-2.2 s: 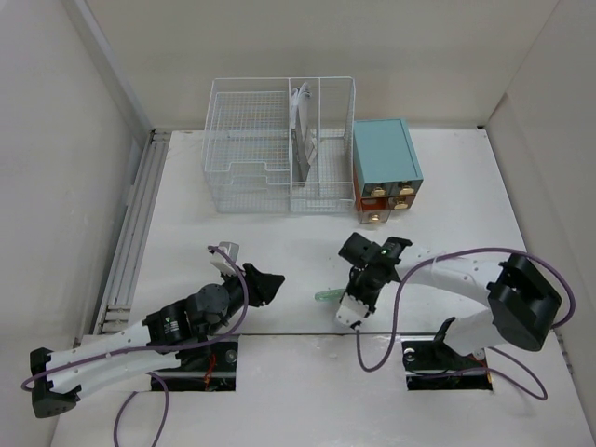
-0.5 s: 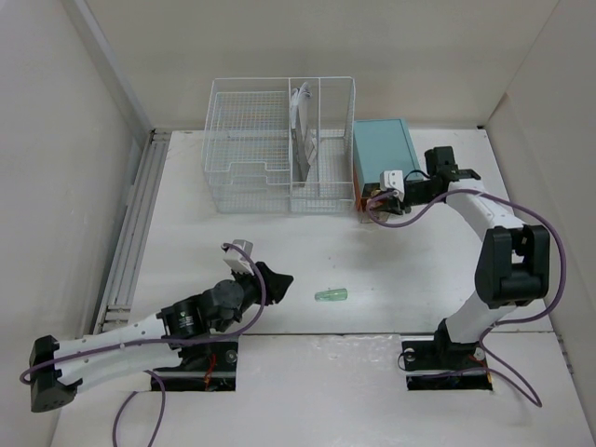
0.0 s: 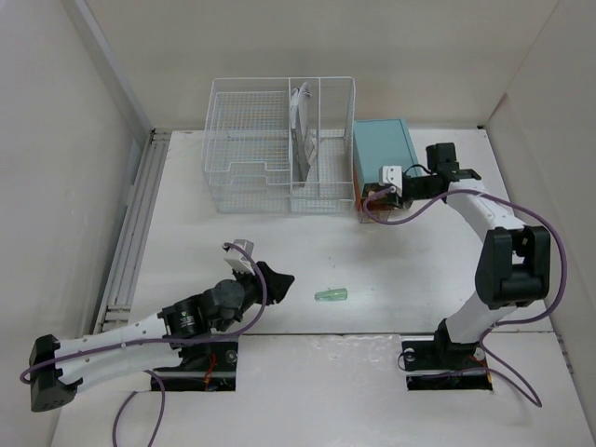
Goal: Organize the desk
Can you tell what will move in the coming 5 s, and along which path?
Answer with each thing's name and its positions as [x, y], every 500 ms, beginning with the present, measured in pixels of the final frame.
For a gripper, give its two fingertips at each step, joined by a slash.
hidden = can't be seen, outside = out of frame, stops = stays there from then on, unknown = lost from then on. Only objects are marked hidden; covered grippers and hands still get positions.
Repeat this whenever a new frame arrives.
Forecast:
robot's left gripper: [281, 274]/[292, 276] [281, 274]/[292, 276] [280, 274]/[291, 275] [280, 274]/[291, 275] [288, 279]/[302, 284] [324, 272]/[339, 286] [333, 285]/[338, 293] [330, 298]/[334, 308] [331, 296]/[335, 305] [335, 290]/[339, 300] [335, 283]/[340, 297]
robot's right gripper: [374, 201]/[374, 193] [374, 207]/[373, 200] [373, 217]/[371, 210] [375, 223]/[373, 210] [378, 207]/[378, 202] [384, 208]/[385, 198] [397, 209]/[399, 199] [401, 212]/[402, 202] [401, 215]/[402, 205] stops

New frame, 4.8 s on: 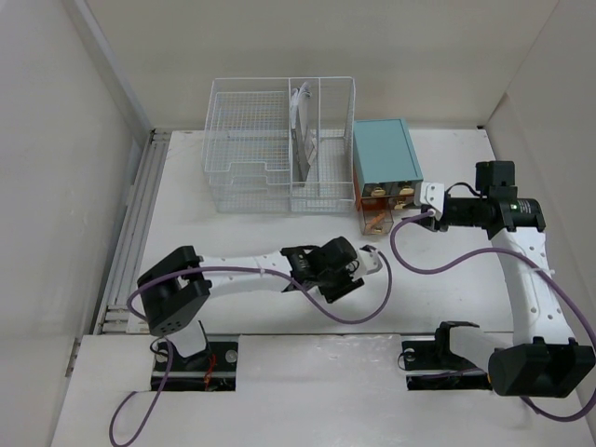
robot's left gripper: [337, 282]/[342, 294] [332, 284]/[338, 297] [335, 290]/[337, 295] [357, 250]/[361, 257] [382, 204]/[386, 210] [378, 199]/[383, 207] [378, 203]/[379, 205] [373, 231]/[374, 233] [370, 249]/[372, 251] [373, 218]/[374, 219] [371, 208]/[373, 209]
robot's right gripper: [402, 218]/[403, 208] [403, 217]/[404, 207] [405, 218]/[406, 209] [414, 216]/[416, 206] [429, 212]/[432, 202] [431, 211]/[435, 202] [433, 209]/[435, 203] [426, 223]/[426, 223] stops

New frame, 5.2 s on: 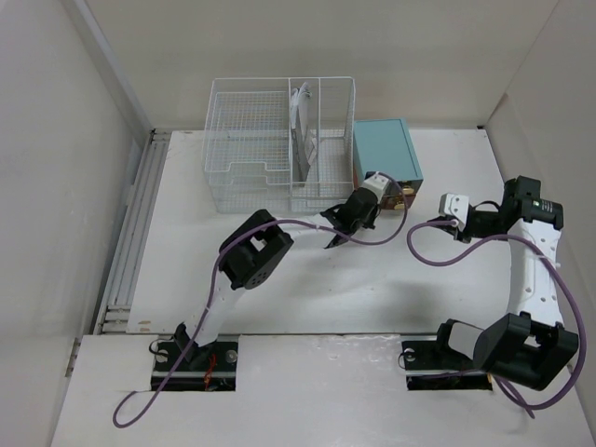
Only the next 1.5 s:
robot's left gripper: [372, 211]/[374, 212] [372, 246]/[395, 272] [299, 209]/[335, 222] [265, 178]/[295, 190]
robot's right gripper: [427, 223]/[427, 223] [427, 234]/[437, 202] [463, 188]/[505, 174] [469, 184]/[512, 179]

